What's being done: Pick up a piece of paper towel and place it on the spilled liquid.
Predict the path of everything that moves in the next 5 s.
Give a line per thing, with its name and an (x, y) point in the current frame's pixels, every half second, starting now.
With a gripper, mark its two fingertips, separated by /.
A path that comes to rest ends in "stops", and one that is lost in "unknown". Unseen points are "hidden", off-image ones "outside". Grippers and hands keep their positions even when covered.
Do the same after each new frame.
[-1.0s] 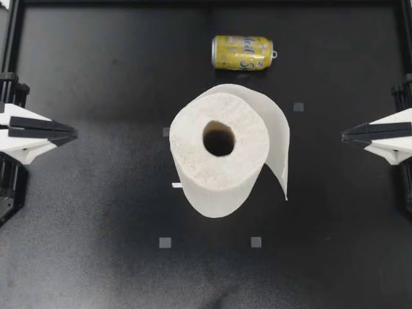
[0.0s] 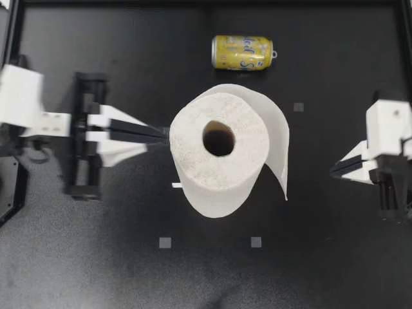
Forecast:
white paper towel sheet: (273, 139) (273, 139) (273, 139) (273, 139) (274, 139) (275, 138) (280, 146) (305, 146) (350, 139) (380, 129) (345, 109)
left gripper: (167, 134)/(167, 139) (198, 141)/(197, 146) (197, 137)/(196, 142) (197, 137)/(197, 142) (198, 137)/(197, 142) (199, 137)/(198, 143) (196, 137)/(196, 142) (195, 135)/(195, 141) (195, 134)/(194, 140) stops
right gripper: (331, 174)/(330, 170) (348, 177)/(352, 173) (305, 207)/(312, 200) (283, 193)/(313, 179) (277, 175)/(306, 163) (283, 153)/(295, 152) (292, 149)/(297, 147) (330, 148)/(334, 146) (369, 138)/(373, 136) (392, 125)/(396, 122) (357, 107)/(359, 103)

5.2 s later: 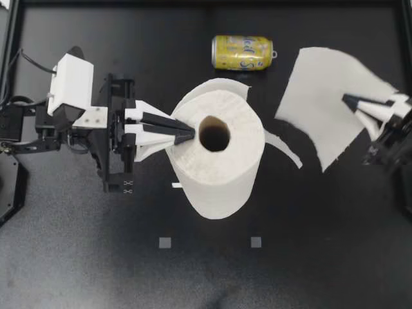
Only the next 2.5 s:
white paper towel sheet: (330, 101) (325, 92) (309, 84) (303, 76) stops
right gripper: (342, 100)/(344, 95) (339, 80)/(340, 76) (324, 63)/(324, 59) (315, 53)/(315, 49) (312, 50)/(311, 44) (312, 44)/(309, 33)

